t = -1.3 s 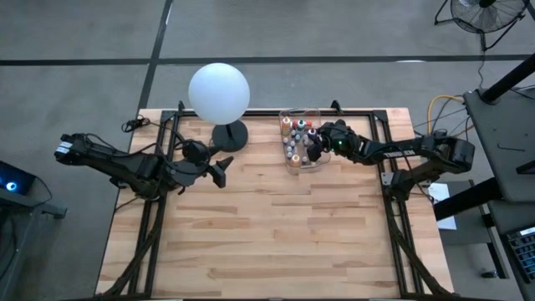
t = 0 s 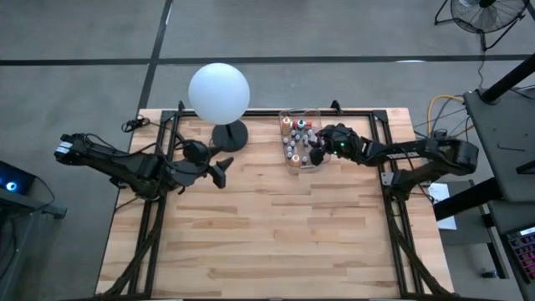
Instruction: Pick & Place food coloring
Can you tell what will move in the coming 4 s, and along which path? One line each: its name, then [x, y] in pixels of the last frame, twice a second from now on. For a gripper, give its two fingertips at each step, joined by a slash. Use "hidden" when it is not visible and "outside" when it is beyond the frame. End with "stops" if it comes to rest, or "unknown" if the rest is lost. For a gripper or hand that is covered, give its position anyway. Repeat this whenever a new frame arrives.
robot's left gripper: [221, 146]/[230, 154] [217, 146]/[224, 157] [207, 146]/[211, 157] [201, 152]/[204, 162] [203, 158]/[206, 169] [207, 162]/[209, 173] [205, 159]/[208, 168] stops
robot's right gripper: [308, 141]/[314, 135] [318, 128]/[325, 122] [329, 136]/[334, 129] [331, 149]/[335, 142] [327, 178]/[327, 170] [329, 179]/[330, 171] [332, 177]/[333, 168] [335, 169]/[338, 162] [334, 170]/[337, 163]

